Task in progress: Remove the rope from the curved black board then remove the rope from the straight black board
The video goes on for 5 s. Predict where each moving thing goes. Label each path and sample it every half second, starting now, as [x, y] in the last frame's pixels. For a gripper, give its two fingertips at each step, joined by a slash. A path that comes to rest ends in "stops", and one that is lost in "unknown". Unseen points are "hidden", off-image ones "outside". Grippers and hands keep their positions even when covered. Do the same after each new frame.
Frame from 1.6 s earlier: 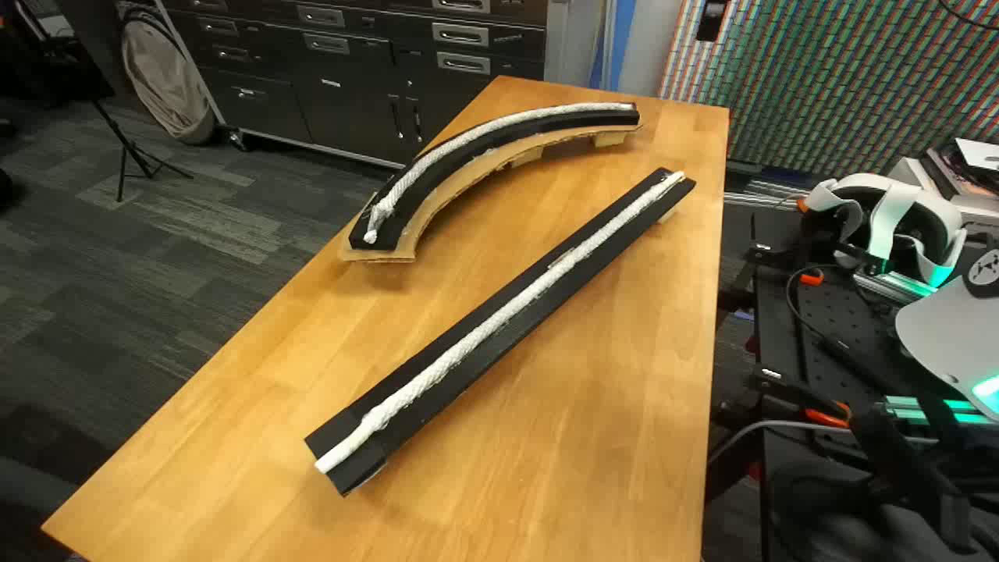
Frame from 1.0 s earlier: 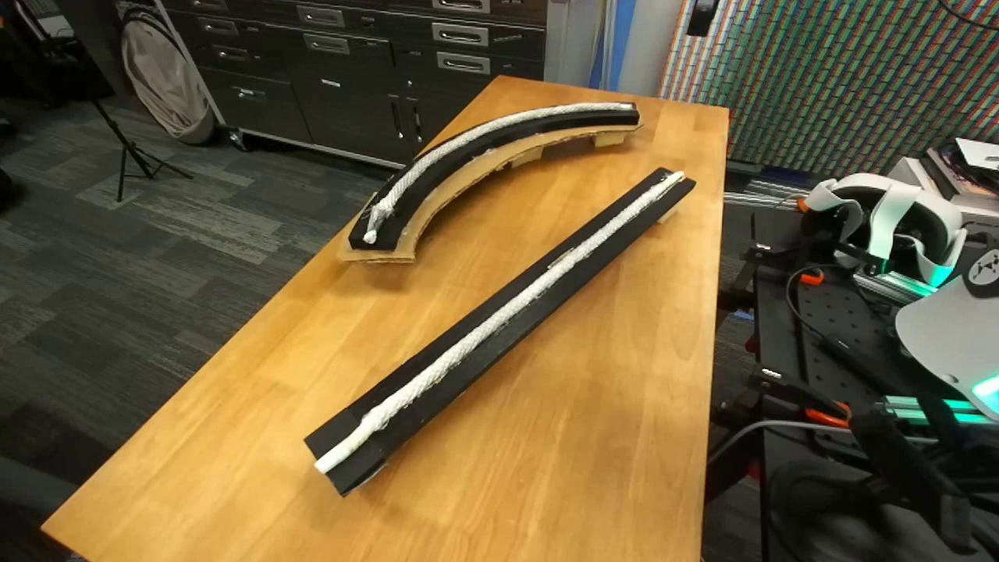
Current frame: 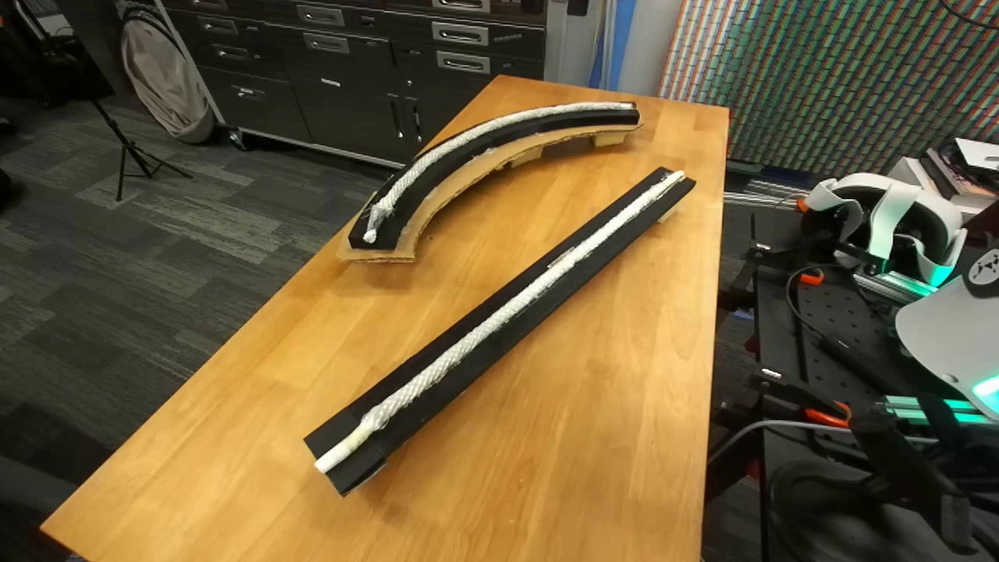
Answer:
gripper: [575, 18]/[535, 18] [495, 24]/[444, 25] [418, 99]/[362, 110] [415, 128]/[361, 143] [426, 150]/[374, 163] [420, 189]/[376, 204] [412, 210]/[395, 216] [401, 203]/[385, 208] [404, 197]/[358, 210] [395, 214]/[370, 222] [382, 214]/[379, 215]

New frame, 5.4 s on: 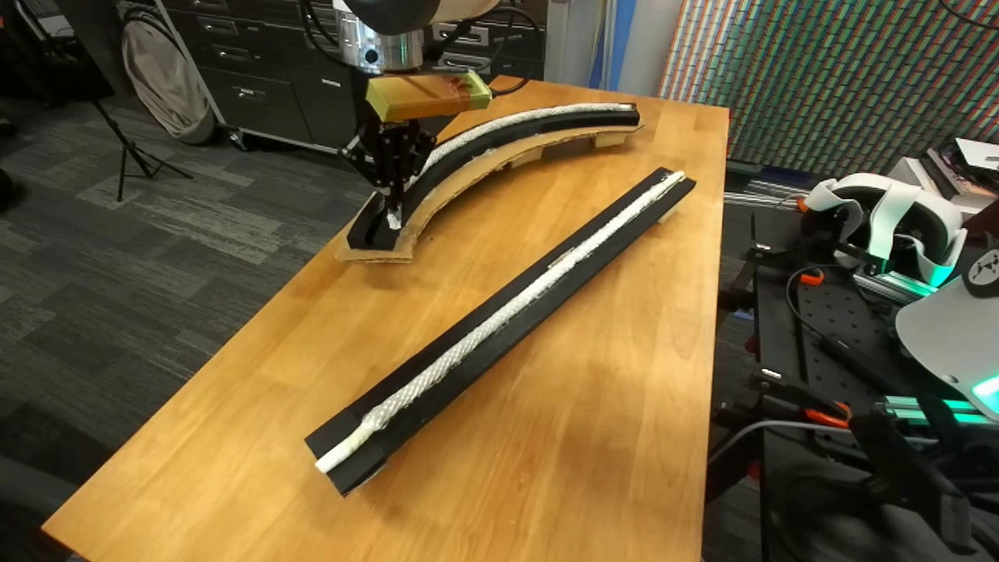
white rope with taped end: [479, 139] [503, 147] [506, 169] stops
gripper: [399, 207]/[395, 208] [489, 228]/[486, 229] [499, 236]/[481, 244] [537, 125]/[492, 129] [560, 109]/[512, 108] [541, 110]/[489, 98] [579, 101]/[533, 85] [567, 104]/[529, 85] [553, 113]/[535, 104] [544, 111]/[543, 111] [544, 110]/[544, 110]

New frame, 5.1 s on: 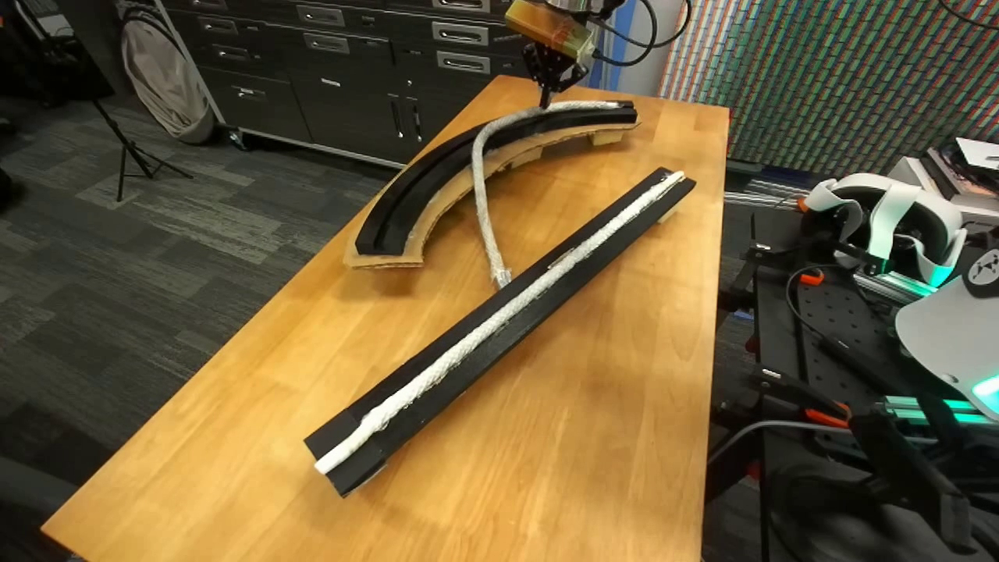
white rope with taped end: [506, 170] [516, 174] [534, 192] [539, 201] stops
gripper: [545, 107]/[545, 107] [574, 86]/[574, 86] [621, 117]/[620, 117] [616, 123]/[606, 121] [614, 142]/[570, 134] [631, 152]/[574, 146] [647, 181]/[591, 178] [658, 205]/[601, 204] [645, 211]/[607, 210] [630, 207]/[612, 206] [626, 204]/[613, 204]

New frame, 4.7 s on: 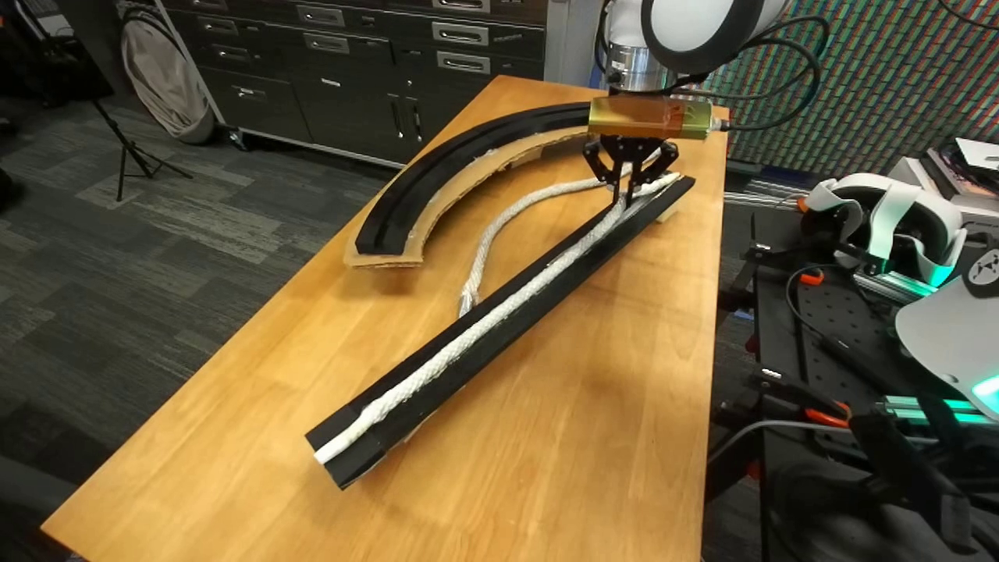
white braided rope: [499, 314] [502, 315] [503, 317] [504, 319] [504, 322] [498, 331] [492, 341] [489, 344] [483, 312] [479, 293] [479, 293]
straight black board: [496, 320] [498, 321] [498, 322] [498, 322] [498, 322] [497, 322] [497, 323] [489, 317] [461, 293] [446, 281] [446, 281]
gripper: [626, 205]/[616, 205] [626, 204]/[614, 204] [627, 192]/[614, 192] [630, 197]/[623, 197] [671, 226]/[663, 229] [675, 250]/[668, 253] [643, 256]/[636, 258] [648, 255]/[622, 262] [637, 227]/[576, 234] [629, 204]/[565, 208] [567, 214]/[507, 205]

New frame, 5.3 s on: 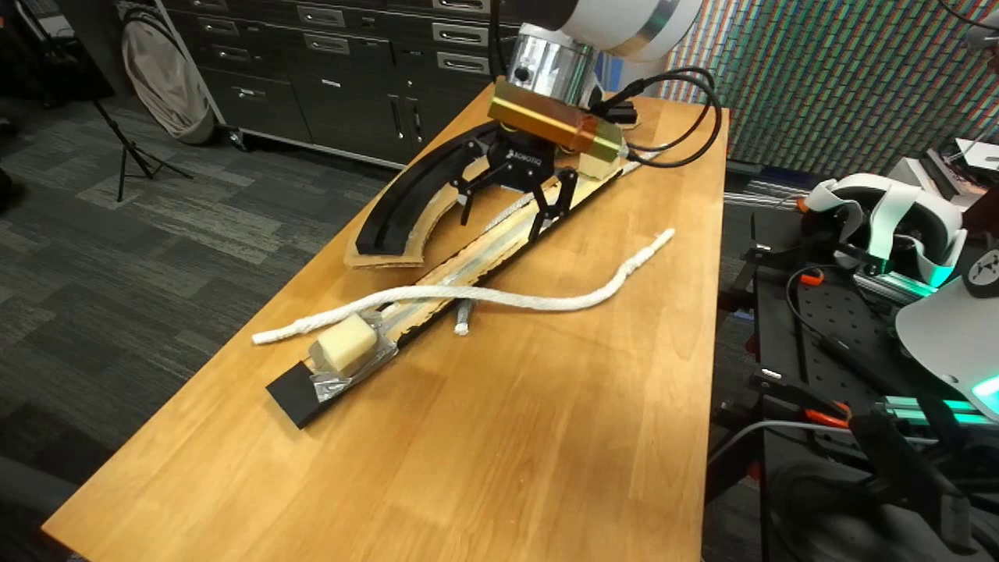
white braided rope: [479, 293] [479, 293] [479, 293] [479, 293] [479, 294] [480, 297] [491, 309] [502, 321] [516, 330] [543, 354] [568, 367]
straight black board: [446, 281] [446, 281] [446, 281] [446, 281] [447, 281] [448, 285] [445, 293] [443, 302] stops
gripper: [531, 241]/[469, 226] [531, 252]/[469, 236] [506, 269]/[444, 248] [481, 297]/[422, 273] [474, 310]/[416, 285] [454, 314]/[419, 299] [436, 319]/[429, 316] [456, 360]/[449, 358] [481, 368]/[472, 367] [543, 397]/[535, 398] [581, 409]/[573, 412]

